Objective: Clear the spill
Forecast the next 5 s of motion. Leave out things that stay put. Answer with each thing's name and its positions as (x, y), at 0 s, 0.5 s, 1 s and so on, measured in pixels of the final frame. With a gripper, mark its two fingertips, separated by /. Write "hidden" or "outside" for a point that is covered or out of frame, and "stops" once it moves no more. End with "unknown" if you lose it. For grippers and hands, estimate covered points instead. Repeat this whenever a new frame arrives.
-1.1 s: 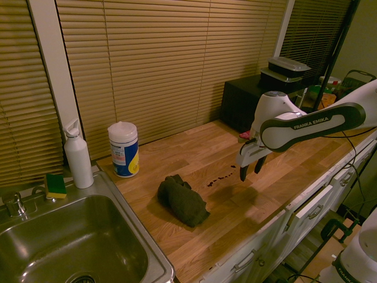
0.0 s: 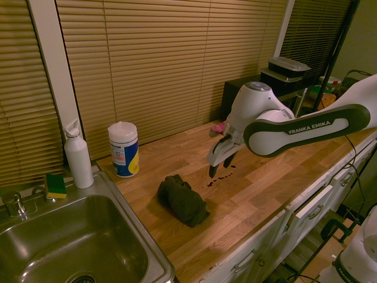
dark green cloth: (183, 201) (183, 201) (183, 201) (186, 200) (189, 199) (197, 195) (213, 183) (227, 173) (246, 167) (248, 167) (236, 177)
gripper: (224, 167)/(211, 177) (196, 178)/(180, 190) (181, 184)/(164, 195) (179, 187)/(163, 198) (180, 190)/(172, 195) (193, 183)/(190, 185) (211, 174)/(208, 175) (227, 164)/(225, 165) (244, 160)/(241, 161) (246, 161)/(244, 161) (227, 170)/(225, 172)

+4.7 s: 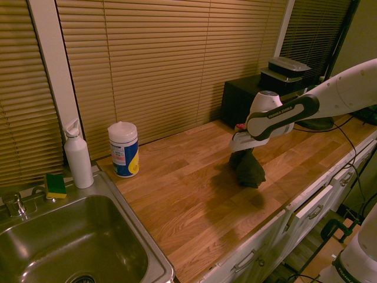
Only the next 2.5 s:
dark green cloth: (247, 168) (230, 181) (209, 190) (190, 199) (186, 201) (182, 203)
gripper: (240, 164)/(238, 164) (221, 174)/(219, 175) (202, 183)/(199, 185) (179, 193)/(175, 195) (170, 196)/(167, 199) (171, 195)/(165, 199)

